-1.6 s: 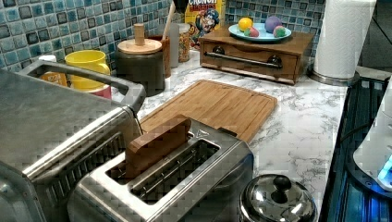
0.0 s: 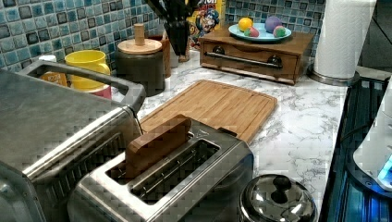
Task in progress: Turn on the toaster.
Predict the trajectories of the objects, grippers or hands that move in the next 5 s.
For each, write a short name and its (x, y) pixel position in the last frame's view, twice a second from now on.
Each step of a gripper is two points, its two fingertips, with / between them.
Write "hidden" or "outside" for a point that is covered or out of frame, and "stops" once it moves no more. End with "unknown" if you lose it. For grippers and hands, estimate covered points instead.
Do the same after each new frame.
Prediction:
brown toast slice: (159, 152) (159, 152) (159, 152) (159, 152) (159, 152) (159, 152) (159, 152) (159, 155) (159, 159) (159, 163) (159, 165)
black robot gripper: (180, 56)/(184, 55) (197, 60)/(201, 59) (204, 63)/(207, 61) (223, 95)/(227, 94) (228, 103)/(232, 101) (227, 120)/(231, 118) (224, 132)/(228, 129) (220, 135)/(224, 132) (221, 141)/(225, 139) (220, 145)/(224, 143) (225, 147)/(228, 144)

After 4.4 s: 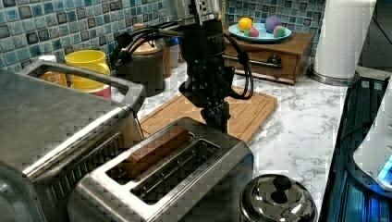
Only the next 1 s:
brown toast slice: (159, 163) (159, 165) (158, 176)
black robot gripper: (219, 145)/(223, 142) (224, 146)/(228, 144) (224, 158)/(228, 155)

